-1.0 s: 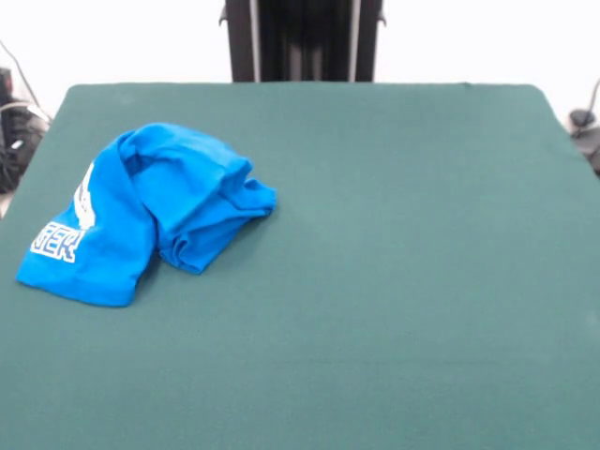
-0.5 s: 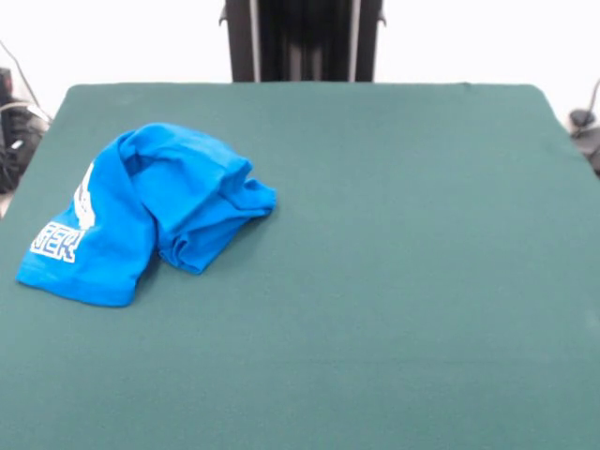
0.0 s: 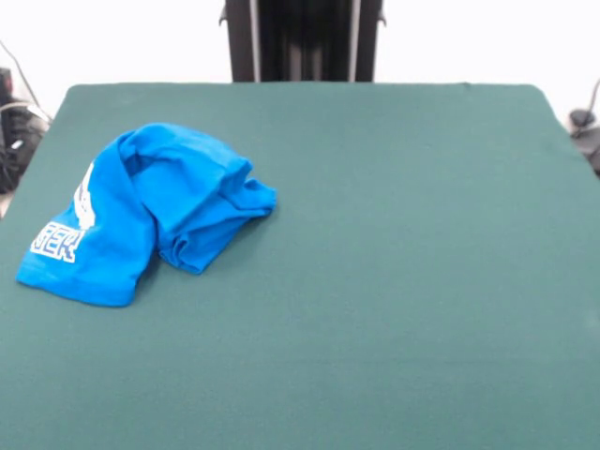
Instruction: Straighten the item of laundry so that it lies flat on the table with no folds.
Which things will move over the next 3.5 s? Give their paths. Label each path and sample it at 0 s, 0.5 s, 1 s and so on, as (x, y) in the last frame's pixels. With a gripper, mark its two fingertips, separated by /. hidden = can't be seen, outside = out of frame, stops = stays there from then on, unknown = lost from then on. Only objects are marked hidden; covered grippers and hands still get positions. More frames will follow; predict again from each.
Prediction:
gripper: outside outside outside outside outside outside outside (21, 61)/outside

